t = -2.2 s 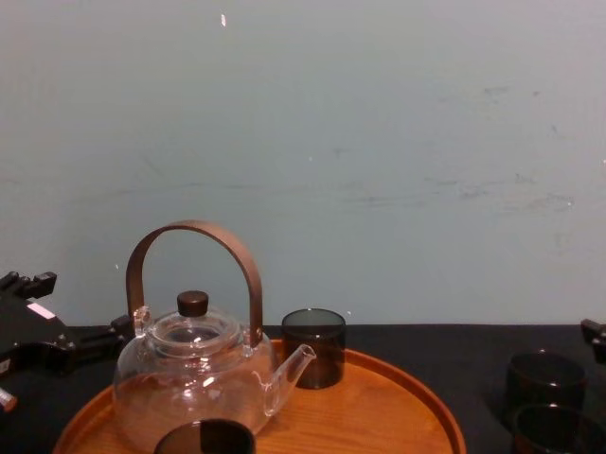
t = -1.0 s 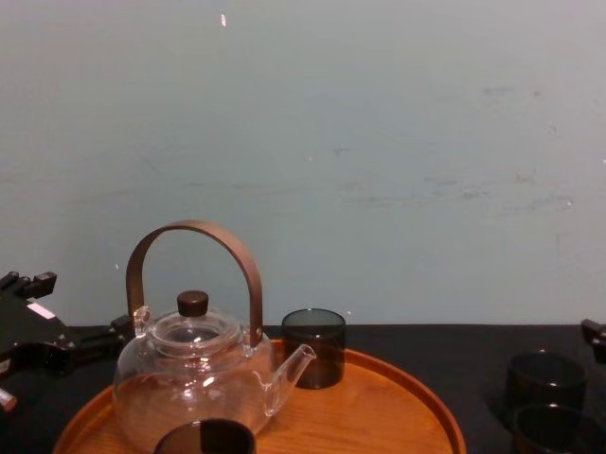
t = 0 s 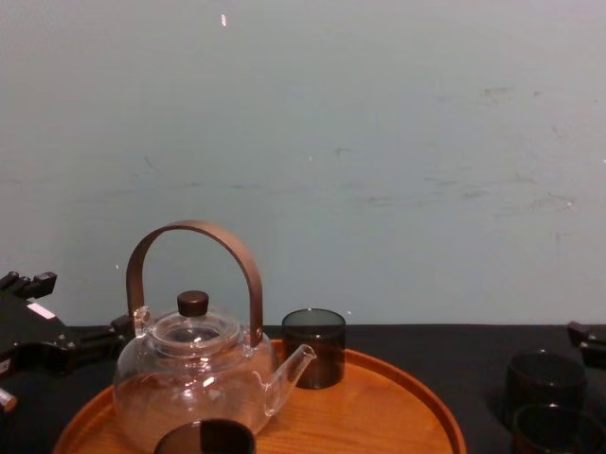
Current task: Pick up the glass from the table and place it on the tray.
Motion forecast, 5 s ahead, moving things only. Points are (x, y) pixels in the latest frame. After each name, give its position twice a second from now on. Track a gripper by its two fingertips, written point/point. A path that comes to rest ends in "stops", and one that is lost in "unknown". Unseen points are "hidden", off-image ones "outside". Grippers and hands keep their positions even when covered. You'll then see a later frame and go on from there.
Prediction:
right gripper: (572, 332)/(604, 301) (559, 341)/(604, 309) (558, 374)/(604, 339) (557, 406)/(604, 368) (556, 431)/(604, 392) outside outside outside outside (526, 452)/(578, 437) (515, 452)/(566, 440)

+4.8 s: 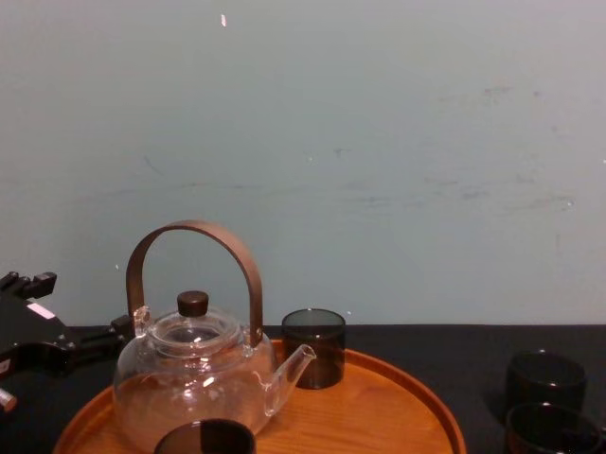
smoky glass cup: (550, 451) (548, 451) (548, 451) (553, 438) (535, 405) (486, 394) (440, 403) (397, 415) (380, 428) (370, 433) (369, 440)
right gripper: (517, 452)/(568, 441) (511, 452)/(562, 440) (512, 452)/(564, 440) (510, 452)/(563, 425) (488, 428)/(546, 388) (439, 416)/(498, 375) (394, 428)/(454, 385) (351, 445)/(412, 399) (335, 452)/(395, 412) (326, 452)/(385, 418) (332, 452)/(393, 412)

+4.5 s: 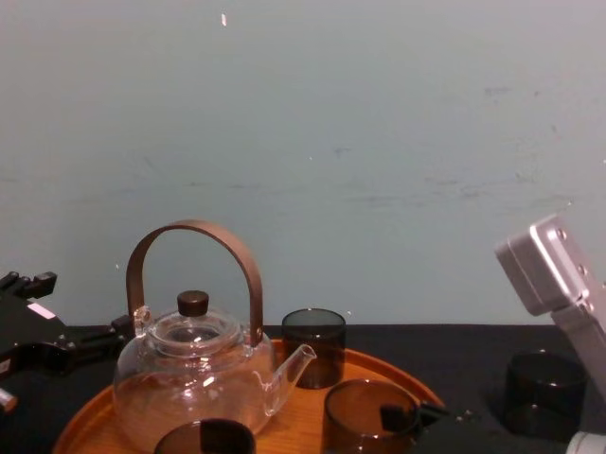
smoky glass cup: (370, 433) (369, 440) (368, 447) (366, 452) stops
right gripper: (326, 452)/(385, 418) (332, 452)/(393, 412) (339, 452)/(401, 405) (353, 446)/(416, 393) (398, 414)/(461, 363) (442, 394)/(505, 351) (483, 384)/(546, 348) (521, 390)/(588, 358) (561, 372)/(604, 342) (579, 358)/(604, 327) (575, 369)/(604, 338)

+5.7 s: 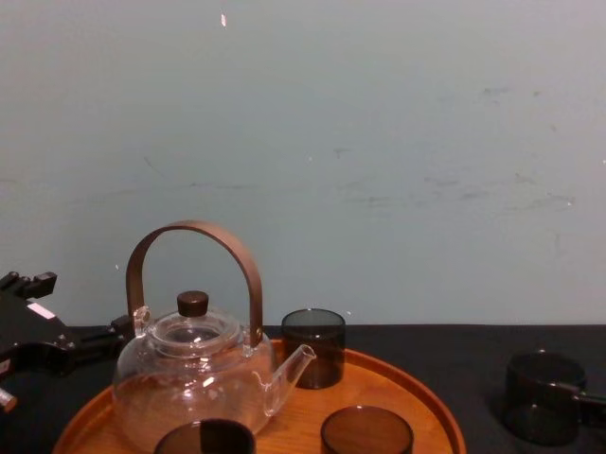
smoky glass cup: (544, 398) (544, 398) (544, 398) (544, 398) (544, 398) (543, 397) (543, 396) (544, 391) (538, 366) (512, 353) (486, 340)
right gripper: (554, 394)/(604, 363) (556, 387)/(604, 357) (539, 391)/(602, 365) (530, 395)/(593, 373) (521, 393)/(583, 372) (515, 389)/(576, 369) (516, 386)/(577, 367) (518, 379)/(575, 361) (513, 354)/(570, 335) (487, 341)/(544, 319) (461, 329)/(517, 304)

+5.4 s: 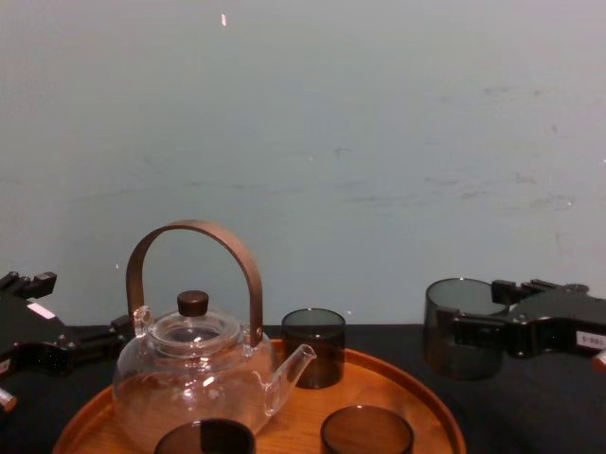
smoky glass cup: (465, 329) (442, 334) (419, 340) (405, 351) (396, 360) (394, 373) (393, 385) (393, 391) stops
right gripper: (440, 319)/(495, 291) (417, 326)/(470, 296) (394, 334)/(445, 301) (383, 343)/(432, 313) (374, 354)/(421, 323) (372, 356)/(422, 324) (373, 357)/(424, 323) (379, 345)/(433, 311) (414, 295)/(468, 264) (483, 285)/(538, 252) (524, 313)/(582, 281)

